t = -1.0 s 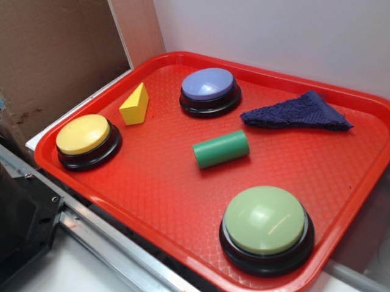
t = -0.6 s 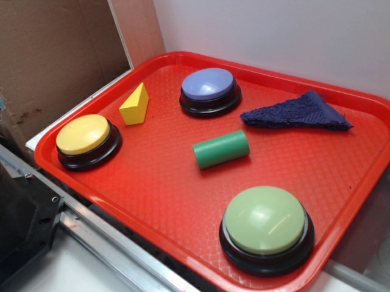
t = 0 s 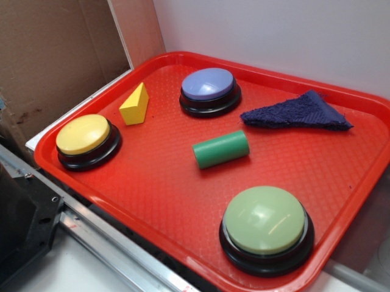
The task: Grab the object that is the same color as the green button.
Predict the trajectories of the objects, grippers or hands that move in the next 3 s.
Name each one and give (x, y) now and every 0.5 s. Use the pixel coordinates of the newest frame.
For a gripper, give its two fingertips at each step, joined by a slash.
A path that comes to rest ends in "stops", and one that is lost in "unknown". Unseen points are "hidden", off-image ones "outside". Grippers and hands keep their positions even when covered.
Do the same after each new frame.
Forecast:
robot's right gripper: outside (211, 11)/(239, 40) (204, 26)/(230, 59) (163, 60)/(181, 91) (166, 107)/(180, 133) (192, 138)/(205, 166) (205, 148)/(217, 172)

